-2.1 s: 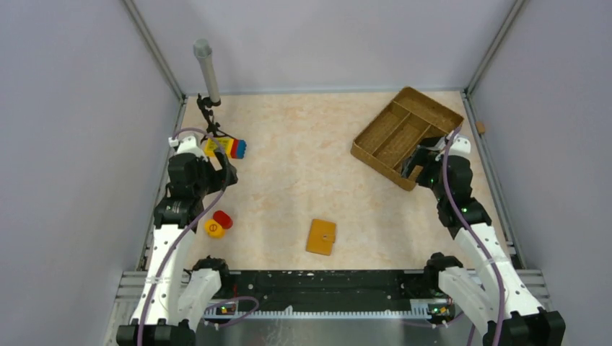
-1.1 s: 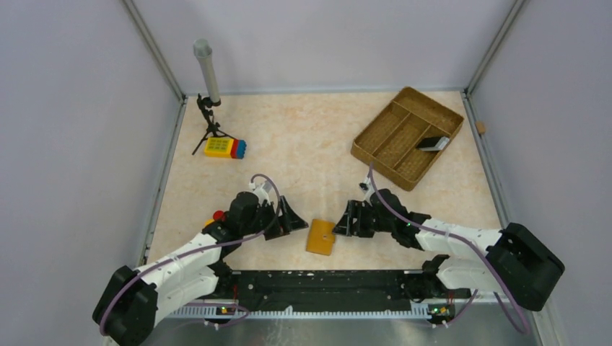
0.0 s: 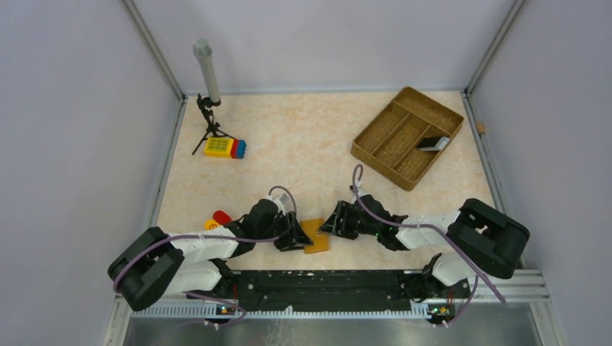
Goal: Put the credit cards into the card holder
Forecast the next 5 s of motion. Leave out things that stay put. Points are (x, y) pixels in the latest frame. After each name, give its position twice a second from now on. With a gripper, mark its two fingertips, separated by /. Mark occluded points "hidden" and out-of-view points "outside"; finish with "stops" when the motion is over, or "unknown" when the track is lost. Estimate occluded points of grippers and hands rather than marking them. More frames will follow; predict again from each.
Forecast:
orange card holder: (315, 235) (318, 230) (323, 228) (328, 235) (326, 234) (322, 236) (311, 232) (309, 234) (307, 234) (305, 225) (303, 224)
robot's left gripper: (305, 246)/(312, 243) (310, 239)/(310, 239) (315, 235)/(315, 235) (316, 241)/(317, 242) (323, 227)/(328, 234) (323, 232)/(324, 232) (313, 227)/(313, 227) (312, 233)/(313, 233) (311, 232)/(311, 232) (308, 221)/(308, 221) (298, 214)/(300, 214)
robot's right gripper: (319, 228)/(329, 231) (328, 224)/(344, 225) (330, 217)/(343, 208) (331, 219)/(332, 218) (329, 218)/(329, 217) (329, 221)/(332, 214) (330, 224)/(332, 211) (319, 240)/(319, 229) (315, 249)/(314, 238) (317, 265)/(313, 255) (311, 214)/(325, 208)

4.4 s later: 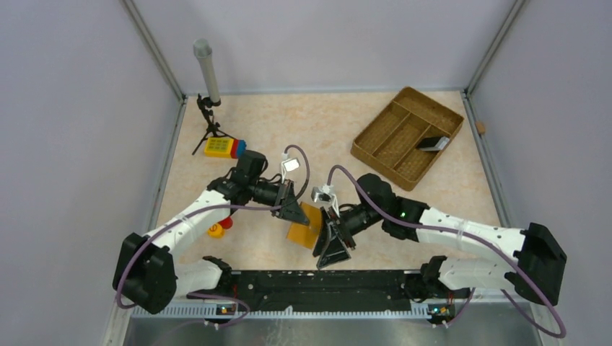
orange card holder: (305, 226) (303, 224) (301, 223) (306, 223) (311, 224) (313, 223) (312, 219) (312, 217) (315, 218) (318, 220) (320, 221)
robot's left gripper: (308, 222)/(309, 222) (299, 212)/(300, 213) (300, 220)/(301, 219) (300, 221)/(302, 220) (290, 228)/(311, 225) (297, 224)/(318, 224) (294, 224)/(313, 224) (291, 220)/(306, 221) (293, 215)/(294, 215) (298, 222)/(298, 222) (300, 222)/(300, 222)
robot's right gripper: (316, 264)/(313, 254) (310, 216)/(325, 207) (307, 221)/(320, 218) (312, 225)/(313, 224) (324, 224)/(324, 224) (325, 223)/(325, 223) (326, 223)/(326, 223) (329, 225)/(329, 225) (337, 229)/(337, 229) (345, 226)/(356, 227) (333, 212)/(339, 212)

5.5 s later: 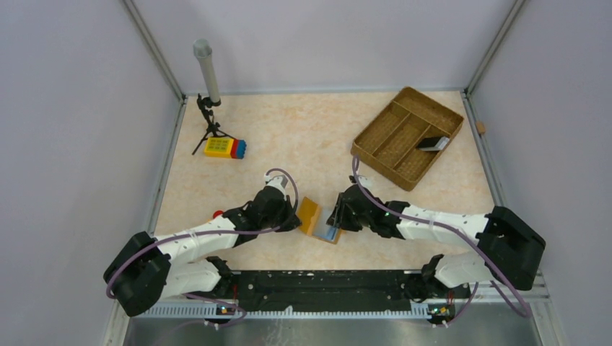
robot's right gripper: (328, 221)/(336, 223) (324, 224)/(330, 225) (307, 214)/(311, 215) (304, 216)/(310, 217) (303, 216)/(311, 217) (314, 195)/(332, 196) (397, 154)/(420, 163) (431, 143)/(453, 154) (430, 140)/(451, 149) (437, 141)/(455, 149) (445, 142)/(452, 145)

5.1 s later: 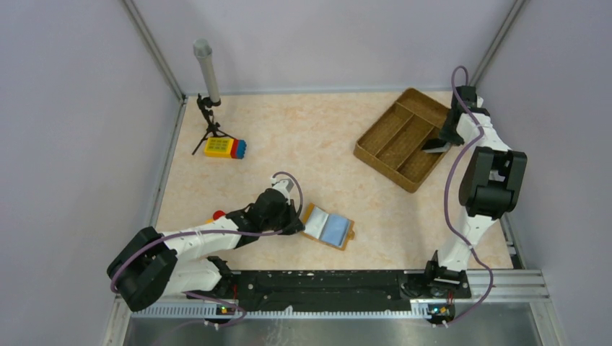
black credit card: (435, 144) (436, 143) (439, 139) (434, 128) (394, 143) (338, 190) (331, 207) (331, 214) (334, 222) (330, 225) (323, 225)
robot's left gripper: (304, 227)/(304, 227) (304, 227)/(304, 227) (301, 228)/(305, 228) (291, 219)/(309, 220) (295, 198)/(316, 205) (314, 197)/(329, 211) (319, 202)/(328, 212) (329, 214)/(329, 214) (334, 223)/(334, 223) (330, 225)/(330, 225) (324, 224)/(324, 224)
robot's right gripper: (446, 143)/(451, 145) (449, 141)/(449, 141) (450, 133)/(451, 133) (452, 111)/(452, 111) (393, 139)/(393, 139) (340, 183)/(341, 183) (333, 194)/(333, 194) (332, 198)/(335, 196) (348, 206)/(364, 208) (345, 222)/(362, 225) (348, 230)/(356, 231)

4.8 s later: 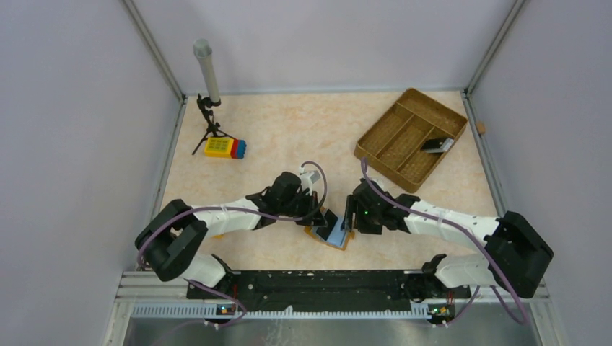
black credit card: (326, 225) (318, 225) (314, 226) stops
robot's left gripper: (327, 224)/(327, 224) (320, 225)/(320, 225) (315, 226)/(315, 226) (317, 223)/(317, 223) (316, 224)/(316, 224) stops
robot's right gripper: (342, 227)/(360, 230) (356, 231)/(357, 231) stops

